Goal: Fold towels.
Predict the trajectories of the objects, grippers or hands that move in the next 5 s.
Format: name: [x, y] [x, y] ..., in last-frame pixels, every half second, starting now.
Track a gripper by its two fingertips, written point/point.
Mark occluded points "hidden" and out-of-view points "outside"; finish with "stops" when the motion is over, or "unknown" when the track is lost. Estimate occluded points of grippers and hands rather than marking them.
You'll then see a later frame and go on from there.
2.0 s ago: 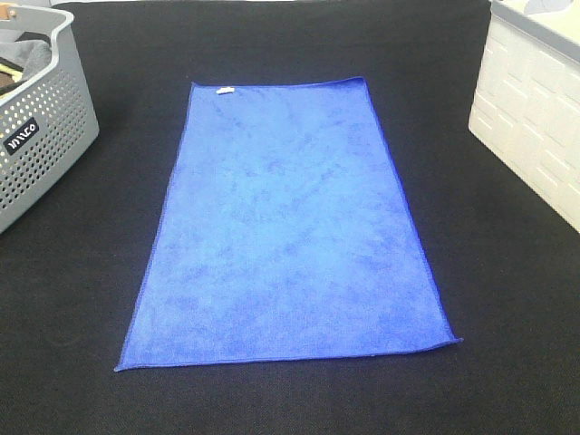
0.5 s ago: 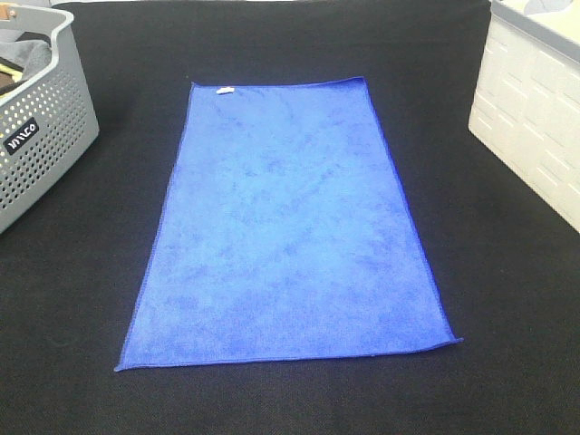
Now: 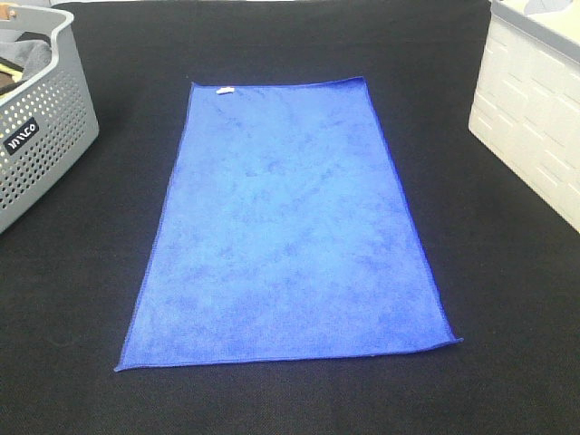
left gripper: outside outside outside outside outside [14, 257]/[17, 289] [66, 257]/[76, 288] [111, 273]/[107, 302] [155, 296]/[118, 323] [168, 311]/[143, 326] [154, 323]/[150, 329]
right gripper: outside outside outside outside outside [563, 271]/[578, 295] [502, 275]/[568, 292] [451, 273]/[516, 290] [412, 298]/[469, 316] [403, 311]/[430, 322] [407, 319]/[413, 324]

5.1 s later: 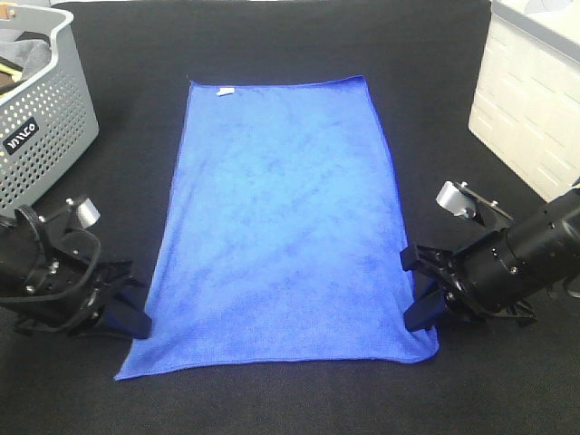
blue towel: [282, 236] [275, 253] [270, 287] [270, 243] [270, 201] [269, 179] [269, 166] stops
left gripper: [150, 327]/[146, 334] [115, 342]/[110, 349] [81, 398]/[75, 409] [94, 304]/[90, 313] [129, 188]/[125, 194] [156, 125]/[151, 130] [177, 92]/[171, 97] [186, 95]/[148, 107] [184, 121]/[136, 133] [180, 151]/[128, 162] [172, 176]/[123, 188]
right gripper: [406, 322]/[412, 327] [422, 317]/[428, 323] [455, 391]/[463, 399] [434, 287]/[442, 294] [398, 170]/[405, 175] [378, 116]/[385, 118] [365, 98]/[372, 101] [358, 107]/[383, 111] [358, 123]/[392, 130] [359, 140]/[401, 151] [366, 166]/[413, 177]

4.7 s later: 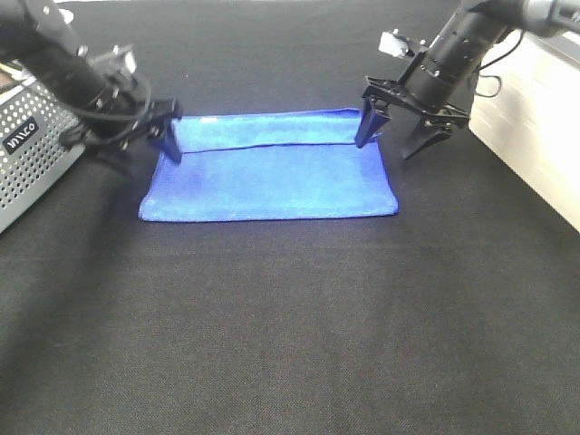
blue towel: [269, 168] [269, 168] [269, 168] [270, 168] [270, 176] [272, 208] [274, 214] [272, 190] [272, 183] stops
left gripper: [179, 161]/[125, 172] [169, 183]/[122, 196] [169, 194]/[123, 208] [169, 205]/[149, 208] [159, 219]/[150, 215] [136, 251]/[126, 247] [131, 249]/[121, 246] [146, 187]/[138, 186] [160, 170]/[152, 169] [175, 169]/[134, 174] [186, 178]/[134, 188]
right gripper: [359, 146]/[404, 158] [370, 176]/[418, 187] [369, 189]/[416, 198] [371, 199]/[392, 200] [381, 210]/[390, 206] [404, 250]/[413, 246] [413, 249]/[422, 245] [395, 186]/[404, 183] [383, 172]/[391, 169] [368, 168]/[405, 176] [363, 166]/[414, 177]

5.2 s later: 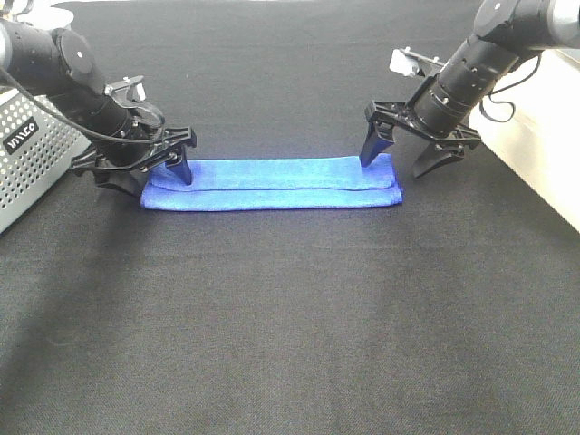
blue towel: [272, 183] [274, 183] [230, 175] [241, 175] [270, 182] stops
left gripper: [189, 183]/[140, 196] [177, 187]/[163, 186] [123, 145]/[113, 142] [185, 122]/[175, 124] [286, 145]/[269, 150] [308, 111]/[245, 136] [244, 83]/[191, 110] [193, 60]/[149, 89] [193, 63]/[148, 92] [182, 70]/[131, 94] [138, 69]/[82, 83]
right gripper: [363, 165]/[415, 177] [363, 165]/[415, 177] [362, 167]/[415, 179] [366, 159]/[420, 171] [369, 147]/[425, 161] [358, 139]/[412, 157] [279, 141]/[324, 171] [228, 143]/[265, 182] [278, 139]/[317, 173] [313, 116]/[360, 143] [362, 78]/[418, 98]

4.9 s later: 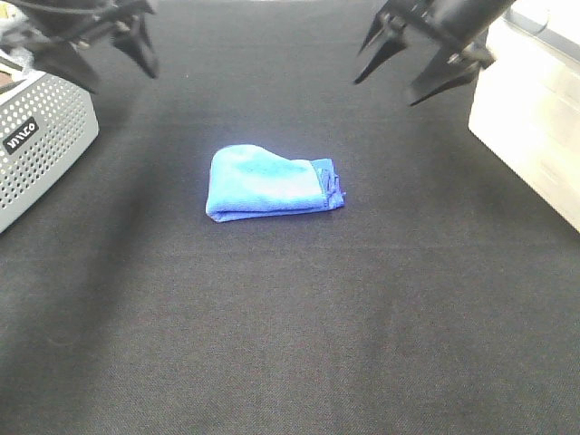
left gripper: [154, 76]/[96, 91] [43, 29]/[0, 36] outside outside outside outside outside outside outside outside outside
right gripper: [355, 82]/[410, 103] [412, 55]/[477, 75] [546, 145]/[562, 168] outside outside outside outside outside outside outside outside

